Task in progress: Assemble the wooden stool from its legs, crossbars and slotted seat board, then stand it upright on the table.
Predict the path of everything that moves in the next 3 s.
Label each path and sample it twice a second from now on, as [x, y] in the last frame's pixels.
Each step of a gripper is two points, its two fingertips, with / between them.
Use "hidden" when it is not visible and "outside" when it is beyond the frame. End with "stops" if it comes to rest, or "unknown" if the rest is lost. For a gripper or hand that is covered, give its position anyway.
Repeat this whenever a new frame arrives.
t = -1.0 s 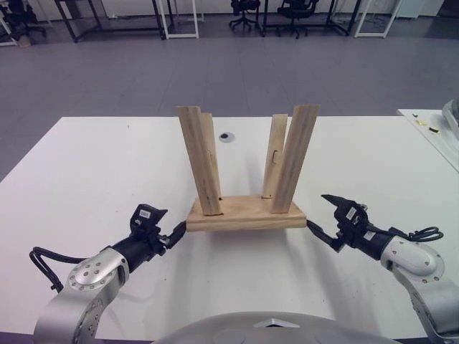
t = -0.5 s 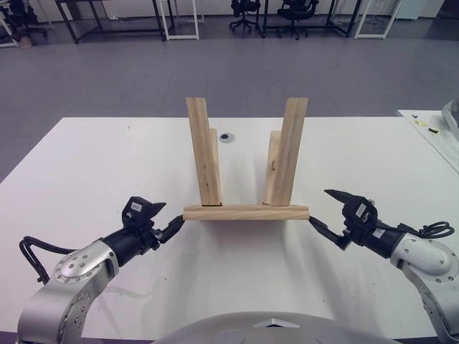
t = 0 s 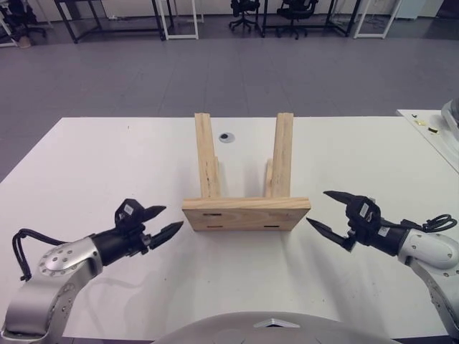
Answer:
wooden stool: [246, 183] [249, 182] [251, 180] [253, 178] [251, 169] [249, 161] [248, 155]
left gripper: [166, 207]/[184, 221] [175, 207]/[186, 219] [183, 207]/[189, 217] [189, 203]/[191, 210] [188, 184]/[190, 184] [186, 164]/[189, 157] [185, 148]/[189, 136]
right gripper: [323, 192]/[306, 218] [312, 197]/[299, 220] [301, 201]/[292, 222] [294, 202]/[288, 218] [301, 185]/[296, 192] [307, 169]/[304, 166] [313, 156]/[311, 145]

